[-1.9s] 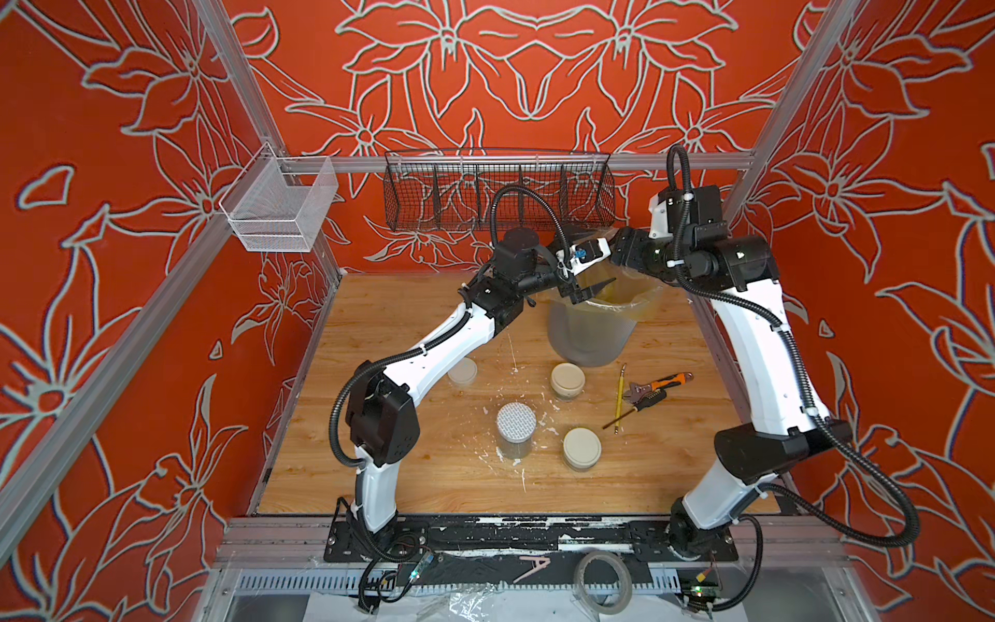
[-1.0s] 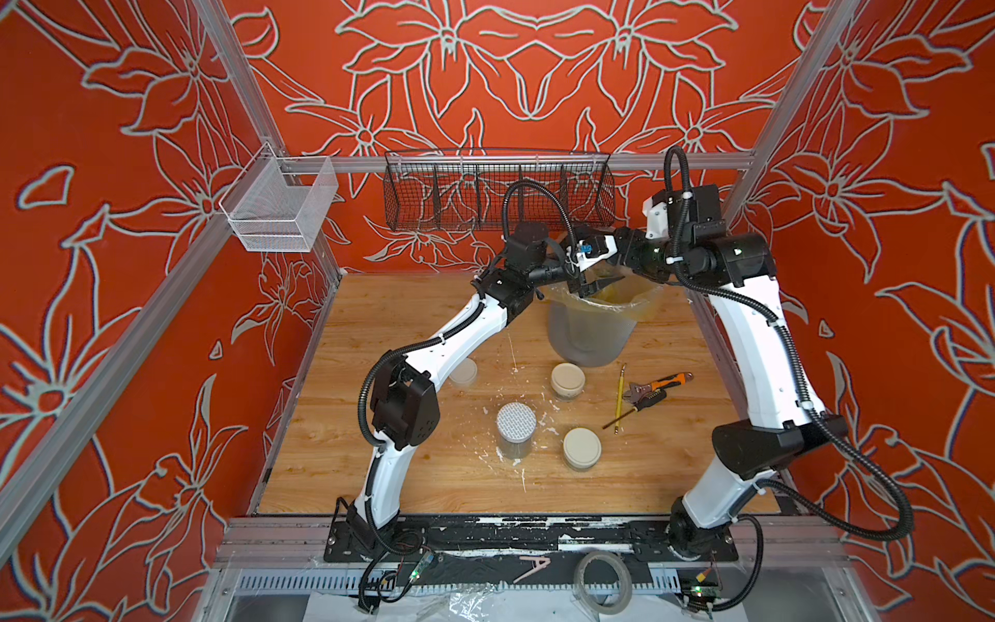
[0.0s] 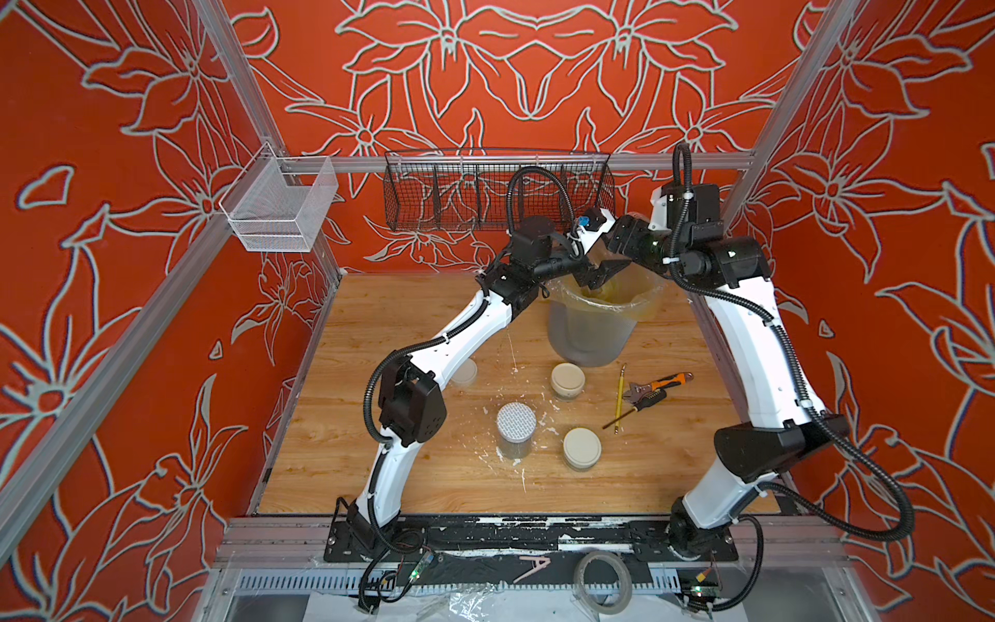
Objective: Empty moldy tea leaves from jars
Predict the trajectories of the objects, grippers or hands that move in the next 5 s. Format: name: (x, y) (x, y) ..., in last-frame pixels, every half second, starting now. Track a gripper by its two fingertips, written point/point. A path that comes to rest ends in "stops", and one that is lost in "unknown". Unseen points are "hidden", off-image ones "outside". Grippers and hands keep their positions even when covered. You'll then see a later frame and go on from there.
empty clear jar: (609, 255) (609, 255) (611, 261) (591, 275) (616, 267) (611, 257) (606, 249) (598, 252) (589, 255) stops
robot's left gripper: (608, 229)/(628, 259) (601, 228)/(627, 260) (569, 256)/(597, 289) (539, 270)/(571, 302) (544, 274)/(574, 308) (551, 269)/(577, 312) (566, 228)/(588, 279) (575, 232)/(593, 285) (580, 226)/(598, 277) stops
robot's right gripper: (602, 233)/(633, 249) (606, 231)/(640, 244) (598, 242)/(636, 238) (581, 255)/(615, 237) (599, 254)/(635, 255) (609, 227)/(642, 240) (602, 233)/(618, 254) (597, 233)/(598, 258) (587, 234)/(585, 258) stops

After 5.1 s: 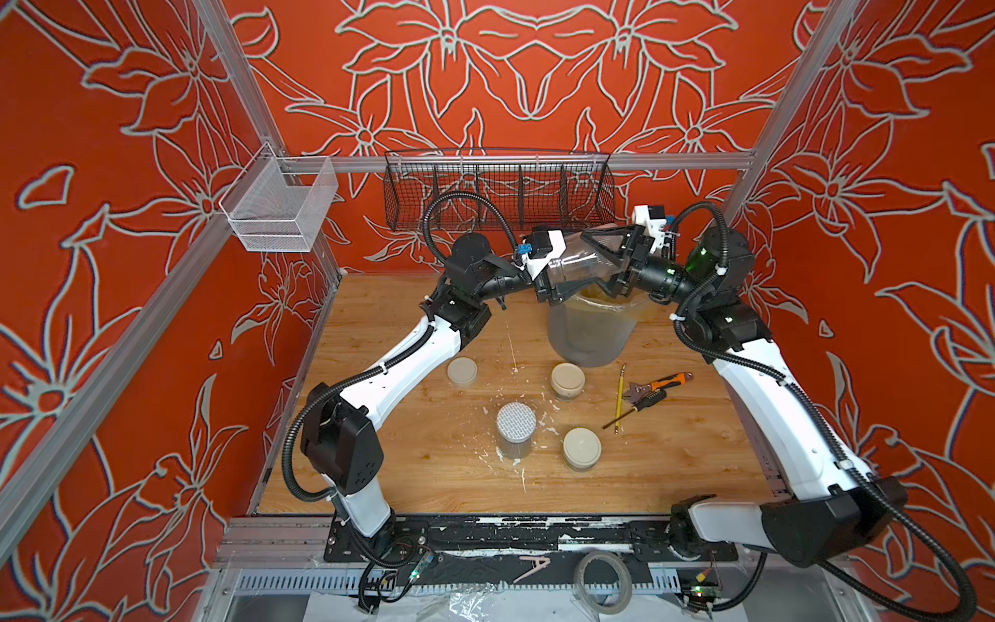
empty clear jar: (585, 258) (536, 266) (487, 274) (447, 316) (432, 345) (430, 351) (429, 352) (429, 351) hidden (429, 351) (429, 351)
robot's left gripper: (583, 234)/(596, 277) (555, 223)/(577, 259) (471, 239)/(505, 252) (420, 321)/(453, 319) (411, 355)/(441, 350) (413, 356)/(443, 350) (410, 348)/(446, 340) (443, 329)/(482, 328) (489, 388)/(525, 415) (502, 398)/(535, 430) (500, 404)/(532, 433)
robot's right gripper: (582, 234)/(579, 261) (598, 233)/(598, 255) (601, 253)/(621, 264) (580, 287)/(610, 288) (570, 301)/(601, 298) (571, 303)/(602, 298) (574, 304)/(606, 298) (580, 327)/(612, 323) (581, 389)/(611, 386) (576, 398)/(607, 395) (574, 397)/(604, 394)

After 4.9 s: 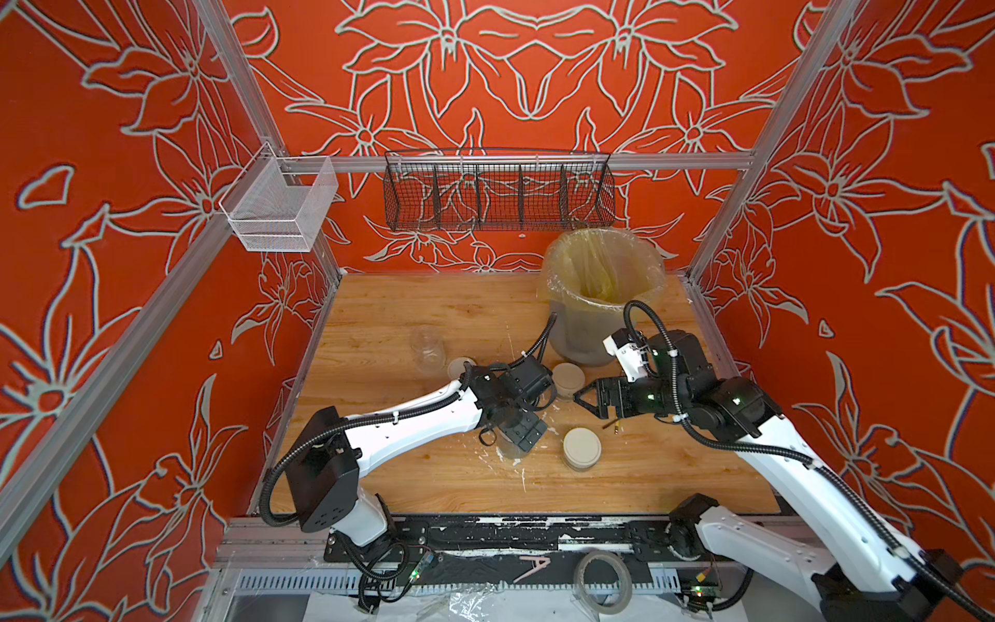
clear jar with tea leaves: (515, 432) (515, 432) (512, 423) (515, 394) (523, 383) (525, 383) (532, 378) (537, 374) (539, 378) stops
patterned jar lid: hidden hidden hidden (497, 373) (503, 371) (505, 370) (512, 363) (517, 359) (520, 362) stops
robot's left gripper: (501, 404)/(533, 433) (502, 410)/(530, 433) (498, 404)/(527, 424) (483, 371)/(514, 379) (495, 371)/(523, 375) (498, 371)/(525, 375) (506, 368)/(538, 362) (473, 325)/(508, 348) (498, 335)/(515, 386) (517, 345)/(525, 395) (522, 346)/(529, 394)
robot's right gripper: (574, 397)/(605, 394) (572, 399)/(602, 395) (569, 393)/(600, 389) (550, 389)/(573, 365) (528, 412)/(540, 370) (518, 409)/(527, 373) (524, 397)/(539, 362) (527, 391)/(543, 356) (532, 404)/(544, 366) stops

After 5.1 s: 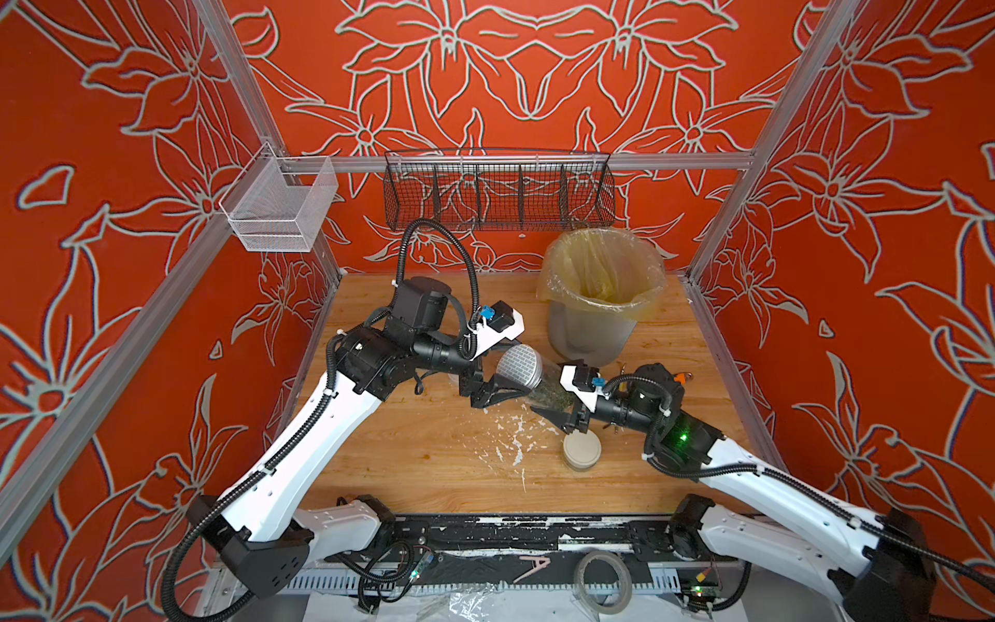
clear jar with tea leaves: (538, 384) (539, 381) (539, 350) (538, 348) (546, 346) (552, 349) (549, 364) (546, 373) (546, 373) (547, 369) (552, 354)
patterned jar lid: (519, 367) (521, 364) (521, 339) (518, 337) (526, 335) (535, 335) (534, 350) (529, 359) (528, 359) (526, 349) (523, 316)
robot's left gripper: (522, 348)/(528, 392) (522, 347)/(530, 384) (510, 334)/(537, 340) (507, 338)/(536, 323) (506, 329)/(540, 317) (495, 302)/(526, 332) (519, 332)/(530, 381) (530, 334)/(536, 381) (530, 338)/(536, 382) (528, 340)/(536, 376) (518, 311)/(543, 323)
robot's right gripper: (531, 407)/(542, 368) (532, 403)/(544, 366) (533, 371)/(553, 338) (537, 363)/(560, 332) (541, 366)/(564, 335) (546, 368)/(570, 337) (542, 388)/(561, 353) (539, 397)/(555, 360) (539, 397)/(555, 360) (539, 393)/(556, 357) (546, 374)/(569, 342)

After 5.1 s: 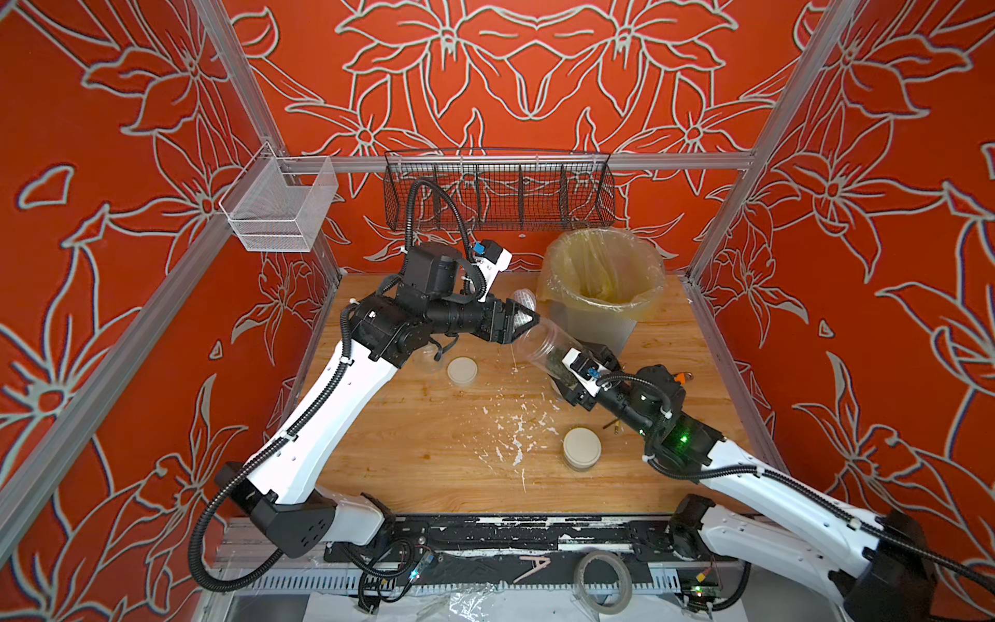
clear jar with tea leaves: (554, 351) (594, 341) (594, 347) (592, 347) (588, 347) (583, 339) (574, 336) (564, 339) (567, 333) stops
patterned jar lid: (522, 309) (483, 365) (491, 412) (488, 420) stops
robot's left gripper: (511, 311)/(538, 319) (475, 358)/(505, 365) (475, 403)/(506, 414) (474, 410)/(506, 424) (477, 400)/(513, 413) (496, 336)/(533, 352) (536, 332)/(562, 359) (555, 318)/(581, 341) (561, 315)/(583, 327) (554, 315)/(580, 314) (550, 312)/(576, 309)
robot's right gripper: (547, 372)/(571, 341) (576, 359)/(608, 334) (579, 366)/(610, 341) (578, 368)/(609, 344) (576, 369)/(606, 345) (568, 363)/(597, 340) (554, 359)/(579, 334) (546, 368)/(568, 341) (547, 363)/(569, 336) (547, 362)/(580, 326) (543, 344)/(577, 311)

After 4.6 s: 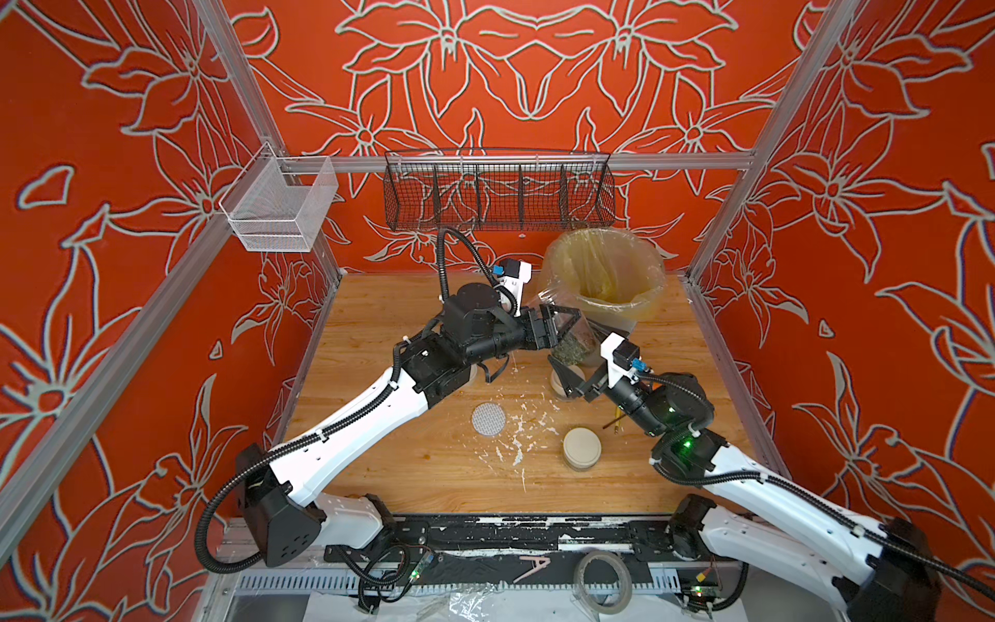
clear jar with tea leaves: (571, 331) (569, 328) (568, 327) (573, 318) (592, 267) (608, 230) (609, 243) (611, 253) (612, 256) (614, 249) (603, 272)
robot's left gripper: (553, 315)/(578, 314) (549, 311)/(575, 308) (554, 313)/(578, 309) (550, 312)/(582, 307) (510, 296)/(548, 310) (509, 317)/(545, 345) (506, 326)/(540, 358) stops
robot's right gripper: (548, 357)/(582, 321) (543, 342)/(575, 311) (545, 338)/(576, 310) (552, 336)/(585, 309) (574, 287)/(612, 268) (593, 238)/(632, 234) (595, 248)/(631, 248) (596, 252)/(630, 257) (597, 255)/(630, 264) (600, 249)/(633, 259) (590, 263)/(623, 271)

